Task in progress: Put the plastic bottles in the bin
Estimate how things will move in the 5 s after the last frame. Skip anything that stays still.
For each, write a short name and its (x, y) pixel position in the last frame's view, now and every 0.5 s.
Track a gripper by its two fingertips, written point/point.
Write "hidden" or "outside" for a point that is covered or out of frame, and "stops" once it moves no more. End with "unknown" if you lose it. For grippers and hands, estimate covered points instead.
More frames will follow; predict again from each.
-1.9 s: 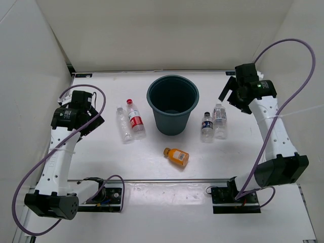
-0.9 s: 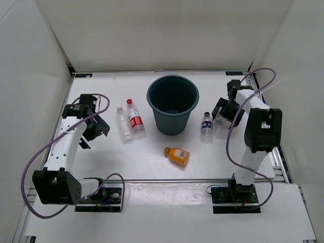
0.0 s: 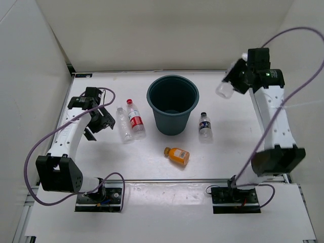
clear bottle with white label: (231, 80) (180, 104) (174, 110) stops
clear unlabelled bottle: (124, 125) (124, 125) (124, 125) (122, 119) (113, 82) (162, 83) (172, 94) (173, 95) (171, 95) (169, 96) (164, 94)
small bottle with dark blue label: (205, 128) (205, 128) (205, 128) (205, 128) (205, 128) (205, 128) (205, 128) (207, 126) (211, 104) (193, 78) (169, 103)
bottle with red label and cap: (136, 119) (136, 119) (136, 119) (139, 117) (147, 117) stops
robot's left gripper: (96, 139)/(111, 129) (104, 137)/(119, 128) (113, 128)/(128, 120) (119, 131)/(129, 126) (110, 88)/(120, 80) (160, 78)/(172, 73) (155, 71)/(173, 66) (118, 100)/(134, 92) (105, 115)/(120, 105) (112, 130)/(124, 119) (123, 118)/(138, 111)
robot's right gripper: (223, 81)/(233, 88) (167, 85)/(186, 87) (204, 78)/(225, 84) (200, 87)/(221, 92) (200, 92)/(220, 98) (210, 98)/(228, 107) (210, 112)/(226, 121) (201, 127)/(216, 133) (204, 123)/(213, 127) (186, 65)/(198, 69) (179, 87)/(198, 91)

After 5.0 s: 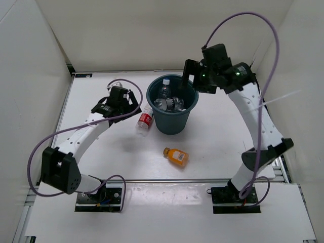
bottle with red label and cap: (146, 117) (146, 117) (145, 117) (131, 103) (166, 69) (175, 90) (176, 93) (176, 93) (176, 93) (175, 94) (147, 79)
orange bottle: (177, 156) (177, 156) (177, 156) (177, 156) (177, 156) (177, 156) (177, 156) (177, 156) (176, 154) (180, 91) (184, 98)
robot's left gripper: (124, 117)/(139, 110) (134, 117)/(148, 114) (139, 122)/(151, 118) (127, 117)/(136, 112) (159, 72)/(170, 70) (163, 90)/(180, 91) (116, 82)/(135, 77) (100, 118)/(119, 111) (97, 124)/(115, 117) (98, 129)/(115, 121) (99, 126)/(117, 119)
robot's right gripper: (180, 87)/(199, 90) (187, 92)/(207, 94) (193, 97)/(212, 98) (193, 98)/(212, 100) (194, 98)/(212, 101) (201, 102)/(220, 107) (187, 139)/(202, 131) (175, 157)/(186, 146) (174, 162)/(181, 154) (175, 94)/(188, 89) (174, 104)/(186, 101)

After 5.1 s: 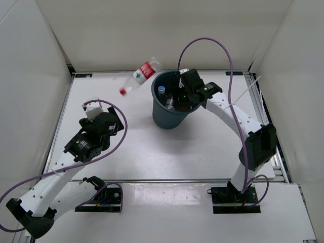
bottle with red label and cap: (141, 76) (113, 103) (100, 94) (93, 90) (89, 83) (89, 84) (92, 91) (101, 74) (141, 65) (164, 79) (167, 83)
orange bottle: (184, 102) (184, 101) (177, 93) stops
dark teal bin: (175, 99) (174, 100) (169, 101) stops
robot's left gripper: (98, 127)/(117, 119) (98, 126)/(117, 119) (95, 115)/(108, 103) (89, 97)/(93, 83) (90, 90)/(89, 77) (93, 88)/(92, 82) (97, 99)/(96, 92) (92, 73)/(94, 64) (142, 72)/(150, 69) (156, 82)/(169, 80) (159, 71)/(180, 69)
robot's right gripper: (175, 106)/(187, 103) (175, 103)/(192, 99) (174, 86)/(194, 82) (178, 95)/(198, 89) (190, 99)/(209, 96) (192, 98)/(211, 96) (193, 97)/(212, 95) (196, 98)/(215, 97) (202, 107)/(221, 107) (209, 111)/(229, 109) (209, 119)/(228, 117)

